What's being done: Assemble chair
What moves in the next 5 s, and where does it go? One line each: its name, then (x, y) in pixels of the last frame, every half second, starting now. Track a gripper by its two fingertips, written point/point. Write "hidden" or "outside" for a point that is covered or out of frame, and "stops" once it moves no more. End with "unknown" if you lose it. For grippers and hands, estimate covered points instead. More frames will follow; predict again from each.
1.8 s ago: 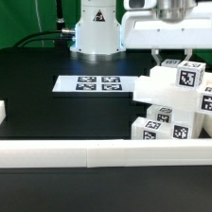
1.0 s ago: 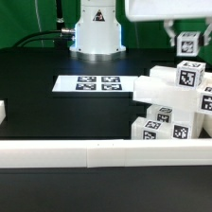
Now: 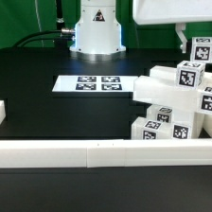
white cube nut with tags: (202, 50) (201, 56) (203, 56) (201, 57) (200, 54) (202, 52) (201, 54) (198, 56) (196, 58) (195, 59) (195, 60)
gripper: (191, 52)/(210, 51) (190, 57)/(209, 57) (192, 58)/(210, 58) (190, 59)/(209, 58) (191, 52)/(210, 51) (192, 55)/(210, 54) (192, 56)/(210, 55) (190, 57)/(209, 56) (187, 62)/(205, 61) (187, 62)/(206, 61) (177, 55)/outside

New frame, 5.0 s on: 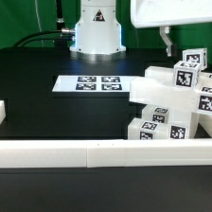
gripper: (177, 55)/outside (174, 54)/outside (169, 54)/outside (173, 59)/(210, 58) (181, 59)/(200, 59) (179, 59)/(196, 60) (181, 58)/(193, 60) (181, 58)/(193, 61) (171, 58)/(203, 61) (170, 58)/outside (169, 60)/(210, 59)

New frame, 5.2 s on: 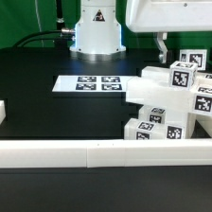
gripper: (170, 61)/(210, 60) (180, 61)/(199, 60) (180, 61)/(197, 61) (182, 61)/(201, 61) (185, 61)/(201, 62) (189, 61)/(199, 62) (179, 61)/(208, 63) (169, 61)/outside (169, 60)/(210, 60) (170, 60)/(208, 60) (180, 60)/(197, 60)

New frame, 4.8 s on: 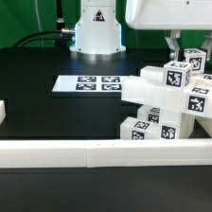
white cube nut with tags: (193, 61) (195, 61) (196, 62) (198, 62) (203, 61) (204, 61) (204, 61) stops
white chair assembly: (176, 102) (176, 102) (177, 102) (177, 101) (179, 100) (179, 100) (179, 100) (179, 100) (179, 100) (180, 100) (181, 99)
gripper: (180, 60)/(198, 60) (182, 60)/(200, 60) (186, 60)/(205, 61) (191, 60)/(207, 60) (199, 60)/(209, 60) (190, 61)/outside (186, 62)/outside (184, 61)/outside (186, 61)/outside (197, 61)/outside (197, 61)/outside

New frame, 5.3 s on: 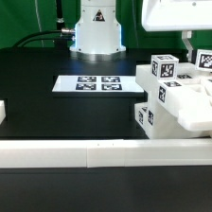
gripper: (198, 61)/outside (201, 61)/outside (202, 61)/outside (191, 61)/outside (188, 59)/outside (186, 60)/outside (194, 61)/outside (196, 60)/outside (198, 61)/outside (194, 61)/outside (187, 62)/outside

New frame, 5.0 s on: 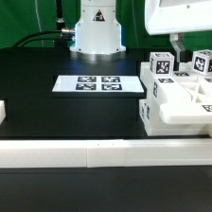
gripper: (187, 62)/outside (178, 51)/outside (184, 47)/outside (181, 50)/outside (192, 49)/outside (193, 55)/outside (186, 59)/outside (193, 61)/(208, 60) (194, 61)/(210, 61) (196, 60)/outside (197, 60)/outside

